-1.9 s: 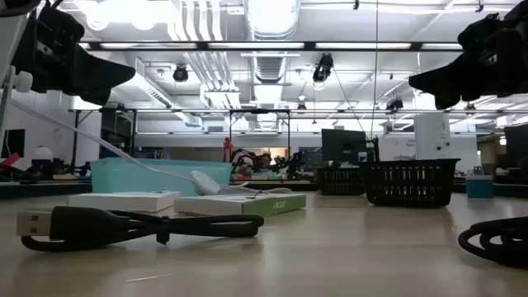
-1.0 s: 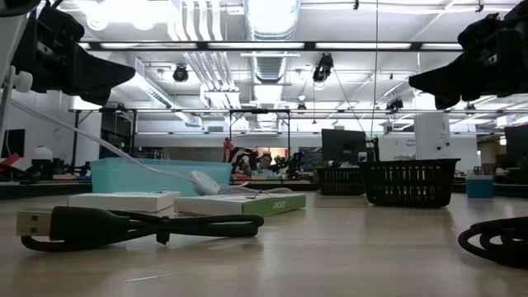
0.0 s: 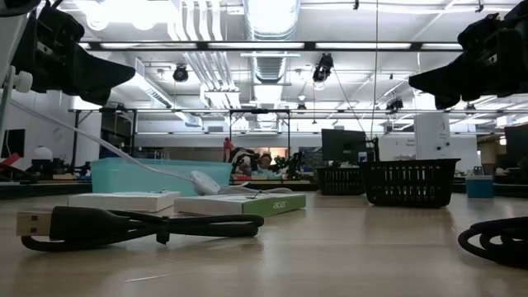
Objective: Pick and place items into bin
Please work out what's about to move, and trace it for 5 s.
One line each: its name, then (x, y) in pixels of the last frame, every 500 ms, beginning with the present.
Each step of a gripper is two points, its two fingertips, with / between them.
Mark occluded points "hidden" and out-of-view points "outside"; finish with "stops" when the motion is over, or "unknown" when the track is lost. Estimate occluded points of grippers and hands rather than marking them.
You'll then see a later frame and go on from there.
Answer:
robot's left gripper: (134, 83)/(133, 82) (135, 74)/(134, 74) (141, 65)/(137, 61) (151, 25)/(146, 14) (163, 44)/(166, 40) (164, 41)/(170, 39) (166, 41)/(172, 41) (175, 42)/(181, 43) stops
robot's right gripper: (407, 82)/(407, 82) (407, 81)/(407, 81) (408, 51)/(407, 53) (398, 59)/(399, 72) (386, 88)/(395, 97) (426, 112)/(442, 116) (456, 149)/(473, 149) (454, 155)/(479, 152) (416, 155)/(438, 158) (420, 159)/(441, 158) (471, 168)/(493, 160)

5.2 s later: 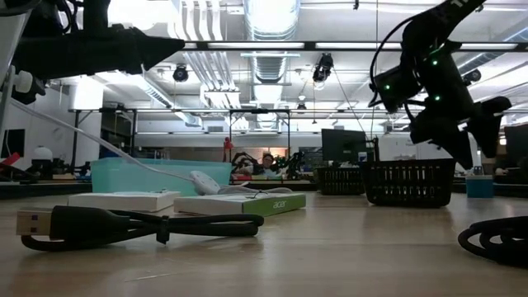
small teal box: (479, 186) (479, 186) (479, 186) (478, 186) (477, 186) (476, 186) (470, 182) (448, 167) (417, 145) (389, 125) (362, 111)
robot's right gripper: (472, 170)/(492, 160) (465, 176)/(485, 167) (468, 188)/(488, 179) (468, 191)/(485, 184) (475, 196)/(490, 190) (477, 195)/(486, 191) (471, 191)/(480, 188) (447, 176)/(457, 174) (411, 149)/(420, 150) (382, 131)/(389, 135) (354, 115)/(361, 120)

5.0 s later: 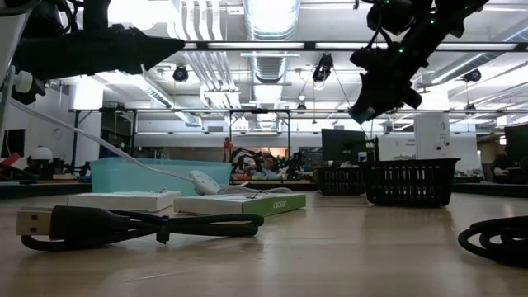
small teal box: (362, 111) (351, 113) (341, 134) hidden hidden hidden hidden hidden hidden hidden hidden
robot's right gripper: (354, 115)/(361, 120) (345, 120)/(351, 123) (338, 138)/(343, 139) (346, 161)/(350, 161) (352, 166)/(355, 165) (354, 166)/(357, 165) (346, 129)/(352, 130) (362, 72)/(372, 81) (439, 16)/(429, 44) outside outside

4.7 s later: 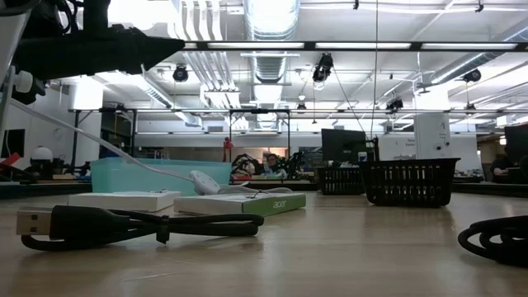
coiled black cable: (498, 242) (498, 242) (498, 242) (498, 242) (498, 242) (498, 242) (498, 242) (498, 242) (498, 242) (489, 240) (488, 239)

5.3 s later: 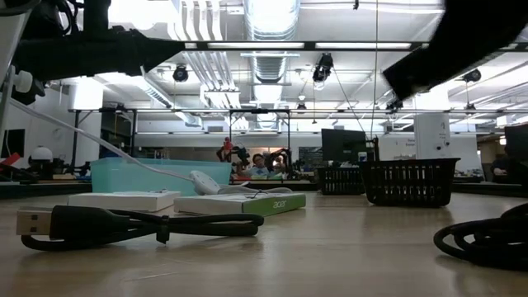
small black box: (408, 76) (354, 112) (339, 124) (337, 142) (340, 160) (342, 169) hidden hidden hidden hidden hidden
robot's right gripper: (410, 89)/(415, 91) (357, 119)/(365, 115) (340, 129)/(349, 126) (341, 141)/(350, 141) (339, 157)/(348, 156) (340, 162)/(353, 160) (340, 155)/(353, 154) (347, 90)/(358, 97) (450, 52)/(464, 63) outside outside

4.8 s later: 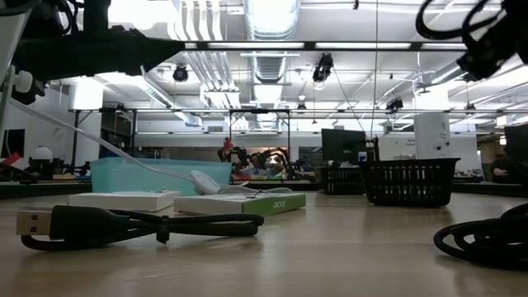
bundled black cable: hidden hidden hidden hidden hidden hidden (446, 111) (404, 82) (352, 47) (311, 18) (312, 20)
robot's left gripper: (177, 43)/(183, 46) (177, 44)/(183, 46) (177, 44)/(183, 46) (177, 44)/(183, 46) (177, 44)/(183, 46) (177, 44)/(183, 46) (178, 45)/(184, 47) (196, 50)/(197, 47) (230, 35)/(224, 26) (271, 30)/(269, 19) (311, 31)/(314, 21)
robot's right gripper: outside outside outside outside outside outside (470, 140)/(471, 140) (390, 88)/(391, 88) (327, 42)/(327, 43) (306, 9)/(306, 9) (307, 11)/(307, 11)

